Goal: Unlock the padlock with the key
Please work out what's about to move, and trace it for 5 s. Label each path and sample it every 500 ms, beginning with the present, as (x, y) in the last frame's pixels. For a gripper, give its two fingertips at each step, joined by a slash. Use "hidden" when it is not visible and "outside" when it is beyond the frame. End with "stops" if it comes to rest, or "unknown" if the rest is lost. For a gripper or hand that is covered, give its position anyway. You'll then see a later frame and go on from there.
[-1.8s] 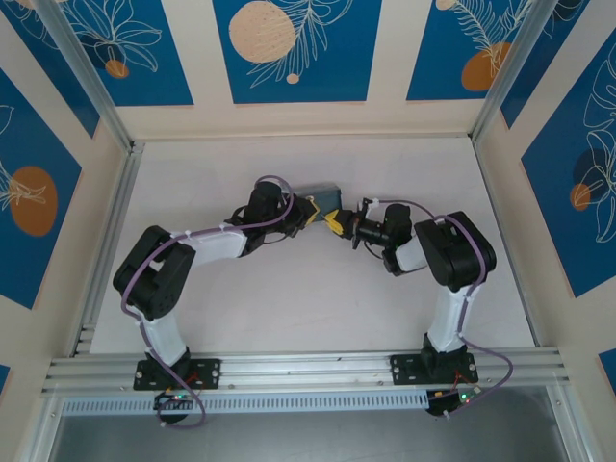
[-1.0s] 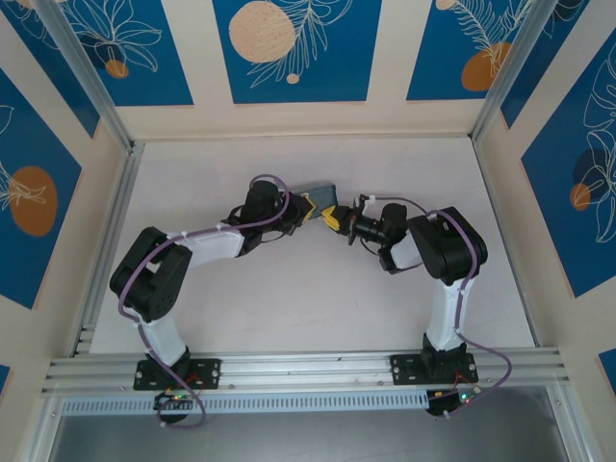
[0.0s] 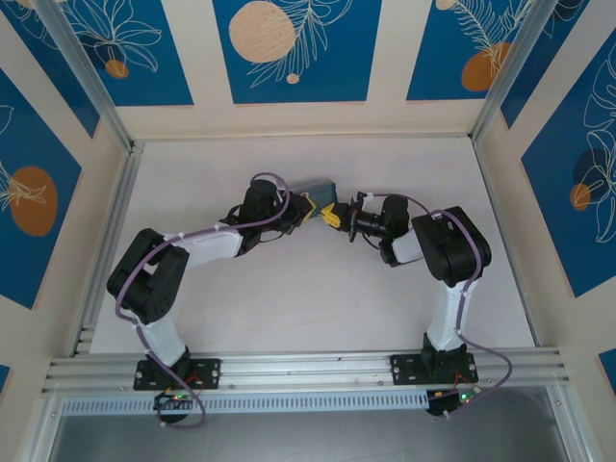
blue Starry Night tin box: (310, 199) (309, 199) (309, 201) (311, 205) (312, 209) stops
robot's left gripper: (315, 209)/(316, 208) (313, 208)/(314, 206) (314, 206)/(315, 205) (313, 212)/(314, 211) (322, 223)/(322, 222) (322, 226)/(323, 224) stops
robot's right gripper: (322, 211)/(322, 211) (317, 208)/(317, 208) (316, 206)/(316, 206) (316, 206)/(316, 212) (322, 206)/(325, 225) (335, 225)/(341, 234) (327, 226)/(339, 231) (331, 234)/(343, 232) (330, 240)/(342, 237) (329, 237)/(336, 235) (331, 237)/(332, 236)

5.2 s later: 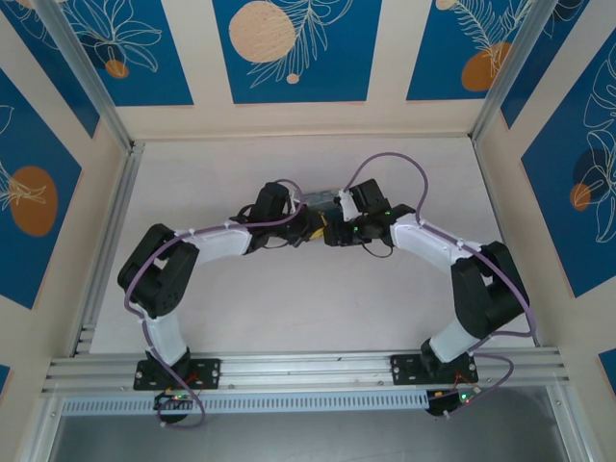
blue Starry Night tin box: (317, 211) (321, 218) (319, 223) (317, 220) (308, 212) stops
small blue padlock: hidden (325, 241) (324, 246) (317, 245) (316, 239) (316, 239) (316, 238) (317, 238) (317, 238) (316, 236) (314, 233)
small metal keys: hidden (328, 249) (326, 254) (320, 257) (317, 253) (316, 253) (315, 253) (314, 252) (313, 252) stops
robot's left gripper: (326, 229)/(327, 227) (320, 242)/(322, 241) (312, 253)/(321, 248) (292, 244)/(314, 233) (284, 233)/(308, 219) (271, 218)/(295, 203) (270, 220)/(294, 205) (271, 220)/(294, 204) (264, 219)/(289, 204) (256, 226)/(284, 214) (259, 225)/(287, 215)
robot's right gripper: (327, 237)/(336, 236) (339, 231)/(353, 233) (329, 244)/(343, 252) (318, 231)/(331, 240) (319, 219)/(333, 226) (314, 239)/(326, 241) (313, 241)/(324, 241) (314, 242)/(320, 242) (317, 242)/(319, 242) (317, 241)/(319, 241) (315, 237)/(316, 238)

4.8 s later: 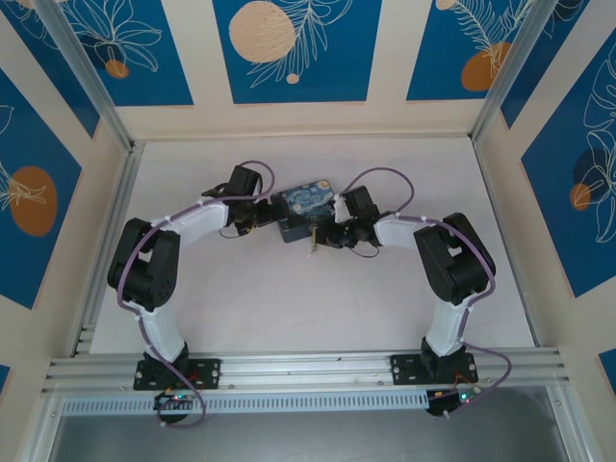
small blue padlock: (315, 235) (313, 230) (310, 231) (311, 232) (314, 232) (316, 232) (315, 232) (315, 232) (315, 231) (317, 230) (321, 222)
small metal keys: (313, 249) (312, 244) (307, 242) (307, 242) (311, 242) (312, 243) (312, 243) (311, 242) (311, 242) (311, 240) (315, 234)
robot's left gripper: (257, 226)/(285, 215) (262, 223)/(289, 212) (263, 226)/(290, 215) (266, 230)/(292, 218) (270, 240)/(296, 226) (263, 234)/(289, 222) stops
robot's right gripper: (316, 239)/(317, 239) (314, 235)/(315, 235) (311, 231)/(316, 234) (324, 245)/(333, 251) (322, 248)/(329, 253) (316, 238)/(323, 242) (313, 237)/(319, 240) (313, 236)/(315, 237) (315, 236)/(315, 236) (315, 231)/(315, 231) (320, 222)/(320, 222)

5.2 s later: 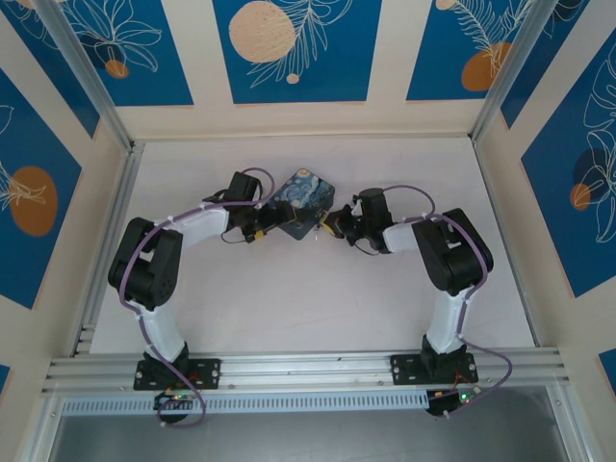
blue Starry Night tin box: (302, 204) (303, 203) (303, 203) (303, 203) (303, 203) (303, 203) (302, 203) (292, 199) (268, 193) stops
small blue padlock: (322, 219) (321, 219) (320, 219) (320, 219) (321, 219) (325, 215) (329, 211) (329, 211) (329, 211) (331, 214) (338, 222)
small metal keys: (317, 232) (319, 231) (317, 228) (317, 228) (318, 229) (322, 225) (325, 221) (325, 221) (325, 221) (326, 223) (329, 229)
robot's left gripper: (265, 233)/(290, 220) (266, 234)/(291, 220) (263, 235)/(289, 221) (263, 235)/(289, 221) (263, 235)/(289, 221) (263, 235)/(288, 221) (256, 236)/(282, 223) (236, 218)/(262, 202) (229, 212)/(255, 194) stops
robot's right gripper: (324, 222)/(324, 222) (343, 221)/(343, 221) (348, 228)/(351, 233) (323, 225)/(328, 231) (318, 228)/(320, 231) (334, 214)/(336, 216) (354, 213)/(356, 217) (307, 190)/(308, 192) (296, 193)/(300, 198) (309, 185)/(313, 189) (325, 220)/(328, 223)

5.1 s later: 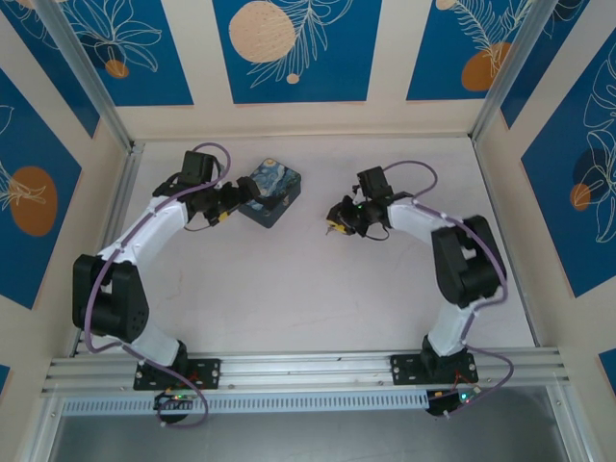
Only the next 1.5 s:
robot's left gripper: (229, 213)/(255, 195) (228, 216)/(254, 200) (183, 220)/(217, 209) (169, 220)/(205, 217)
robot's right gripper: (329, 220)/(334, 224) (340, 206)/(361, 223) (403, 200)/(435, 215) (408, 211)/(441, 220)

